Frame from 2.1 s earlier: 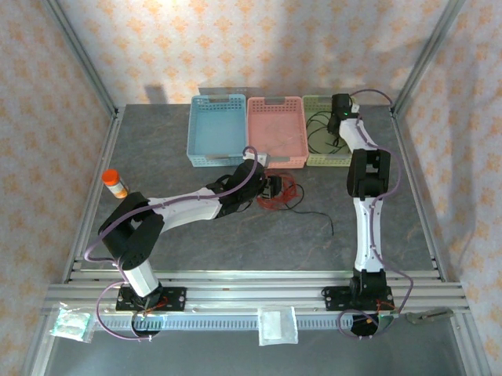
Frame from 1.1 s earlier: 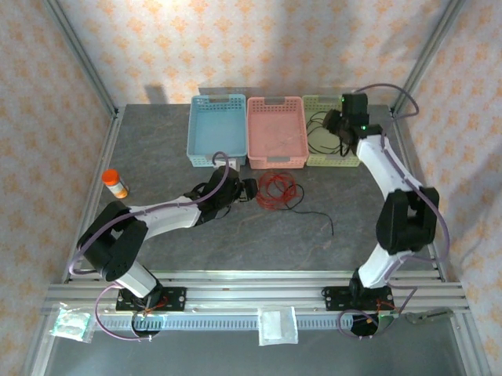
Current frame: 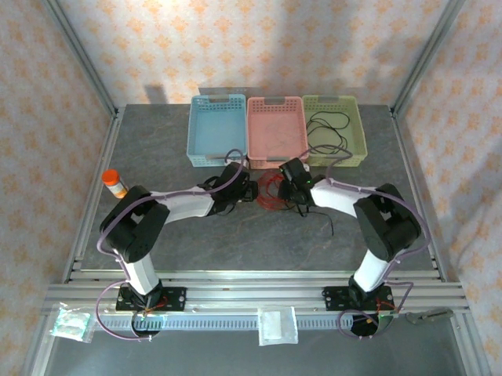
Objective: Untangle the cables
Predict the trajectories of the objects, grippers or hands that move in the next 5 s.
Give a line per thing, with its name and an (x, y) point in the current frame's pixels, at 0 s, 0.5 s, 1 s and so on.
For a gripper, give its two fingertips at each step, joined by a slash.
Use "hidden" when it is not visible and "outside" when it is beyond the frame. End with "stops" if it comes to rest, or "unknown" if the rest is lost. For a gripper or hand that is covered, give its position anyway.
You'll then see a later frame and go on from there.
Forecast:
red cable: (275, 191) (272, 193) (270, 196) (269, 197) (267, 198) (265, 196) (262, 190) (258, 183) (260, 174) stops
robot's left gripper: (244, 187)/(254, 187) (237, 189)/(248, 189) (240, 192)/(248, 192) (248, 192)/(254, 192) (249, 194)/(254, 195) (250, 194)/(252, 194) (248, 172)/(248, 172) (243, 159)/(243, 159) (255, 147)/(255, 147) (258, 149)/(258, 149) (252, 147)/(262, 151)
robot's right gripper: (284, 192)/(295, 194) (285, 190)/(290, 191) (284, 199)/(286, 198) (283, 199)/(284, 199) (283, 199)/(284, 199) (284, 199)/(284, 199) (286, 195)/(293, 195) (286, 168)/(304, 169) (268, 163)/(287, 159) (263, 153)/(271, 151) (270, 150)/(270, 150)

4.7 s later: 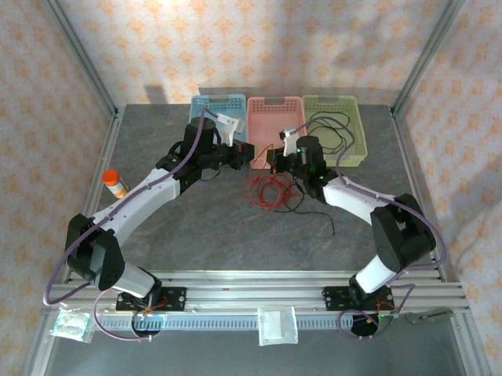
red cable: (261, 170) (261, 172) (260, 171) (263, 156) (250, 112) (230, 98) (221, 116) (221, 128) (220, 133) stops
robot's left gripper: (257, 149)/(257, 149) (250, 147)/(264, 152) (257, 160)/(266, 164) (266, 144)/(266, 144) (254, 105)/(254, 106) (229, 81)/(229, 81) (222, 100)/(222, 100) (220, 108)/(220, 108) (218, 113)/(233, 115) (220, 128)/(236, 129) (199, 166)/(212, 161)
robot's right gripper: (267, 151)/(267, 151) (273, 153)/(273, 153) (270, 152)/(270, 152) (258, 152)/(269, 151) (259, 171)/(268, 172) (265, 162)/(287, 165) (278, 153)/(304, 158) (289, 150)/(316, 156) (292, 163)/(315, 168) (287, 186)/(300, 188) (250, 191)/(259, 188)

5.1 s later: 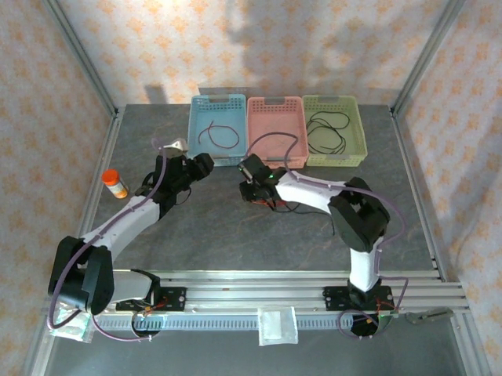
red cable: (264, 189) (264, 189) (264, 189) (265, 188) (271, 185) (278, 180) (282, 173) (282, 163) (282, 152) (263, 125) (239, 105)
robot's left gripper: (198, 165)/(209, 159) (197, 160)/(207, 154) (198, 161)/(208, 154) (201, 162)/(211, 156) (228, 167)/(238, 163) (260, 176)/(268, 175) (275, 168)/(284, 169) (281, 166)/(283, 166) (281, 152)/(281, 152) (257, 123)/(257, 123) (237, 99)/(237, 99)
robot's right gripper: (247, 192)/(255, 189) (242, 191)/(253, 188) (242, 190)/(250, 188) (243, 190)/(243, 190) (260, 168)/(260, 168) (280, 151)/(280, 151) (282, 153)/(282, 153) (283, 150)/(283, 150) (290, 137)/(298, 146) (296, 131)/(312, 143) (267, 134)/(291, 139)

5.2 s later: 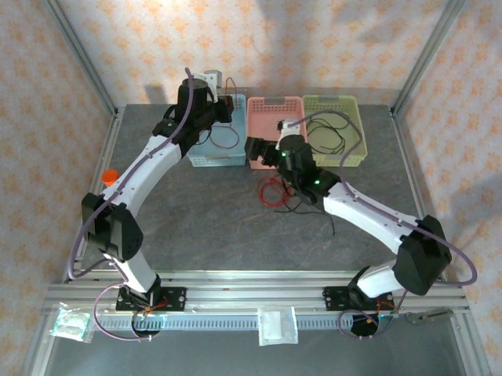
red cable: (231, 98) (219, 112) (220, 123) (224, 136) stops
robot's left gripper: (230, 100)/(230, 100) (221, 98)/(221, 98) (215, 111)/(215, 111) (218, 125)/(219, 125) (211, 123)/(225, 127) (213, 125)/(231, 126) (211, 161)/(226, 158) (210, 161)/(223, 156) (210, 160)/(223, 155) (209, 166)/(222, 161) (216, 174)/(229, 170)
robot's right gripper: (251, 138)/(278, 140) (242, 148)/(269, 148) (267, 149)/(292, 154) (272, 154)/(297, 160) (281, 158)/(303, 165) (279, 170)/(298, 174) (264, 183)/(280, 183) (257, 190)/(271, 189) (256, 193)/(265, 193) (262, 200)/(266, 199) (265, 209)/(266, 209)

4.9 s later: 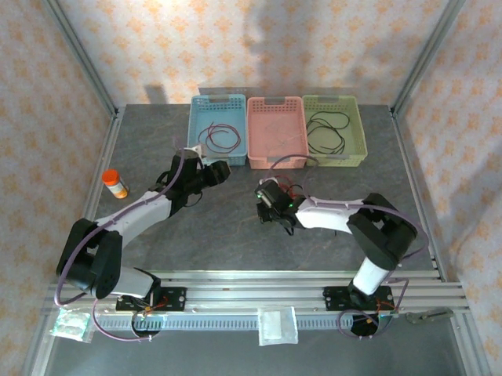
red cable: (276, 192) (274, 193) (274, 195) (274, 197) (272, 206) (272, 207) (274, 203) (277, 192) (281, 173) (264, 141) (261, 128)
red cable: (278, 193) (276, 194) (276, 196) (277, 197) (275, 204) (275, 204) (277, 204) (281, 202) (280, 205) (276, 199) (275, 195)
black cable: (302, 207) (303, 207) (303, 208) (303, 209) (304, 213) (304, 214) (304, 214) (304, 215) (301, 216) (282, 215) (274, 212)
robot's left gripper: (214, 172)/(227, 167) (235, 190)/(246, 187) (241, 193)/(252, 191) (244, 193)/(256, 191) (250, 195)/(259, 194) (252, 202)/(258, 201) (256, 202)/(258, 202) (262, 181)/(262, 181) (275, 150)/(275, 150) (247, 111)/(247, 111) (244, 96)/(244, 96)
robot's right gripper: (265, 208)/(267, 207) (273, 198)/(274, 198) (278, 191)/(291, 193) (286, 198)/(289, 199) (286, 207)/(287, 207) (286, 207)/(287, 207) (287, 207)/(287, 207) (284, 203)/(297, 205) (285, 195)/(301, 199) (286, 187)/(304, 192) (280, 161)/(303, 160)

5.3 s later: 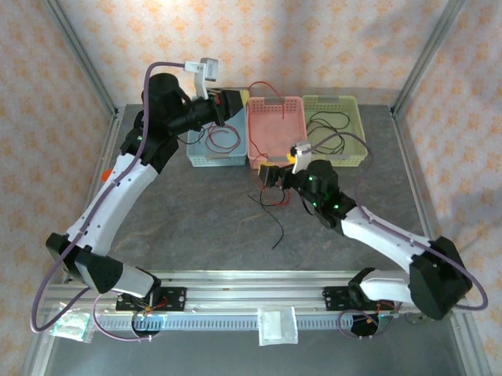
red cable: (261, 124) (258, 83) (243, 59) (227, 69) (224, 97) (216, 130) (214, 139) stops
red cable: (275, 193) (272, 195) (271, 197) (271, 197) (271, 197) (271, 197) (271, 197) (271, 197) (271, 197) (273, 190) (275, 183)
robot's left gripper: (246, 93)/(246, 93) (243, 42)/(243, 42) outside (211, 20)/(211, 20) (213, 52)/(213, 52) (213, 112)/(213, 112) (198, 122)/(217, 119) (203, 131)/(225, 130) (205, 153)/(226, 151) (221, 162)/(240, 162) (239, 171)/(255, 171)
robot's right gripper: (263, 163)/(287, 156) (250, 152)/(266, 150) (262, 168)/(276, 168) (283, 163)/(302, 163) (291, 167)/(311, 167) (293, 174)/(312, 177) (288, 184)/(303, 187) (284, 191)/(295, 193) (283, 193)/(290, 193) (287, 192)/(287, 192) (294, 179)/(294, 179)

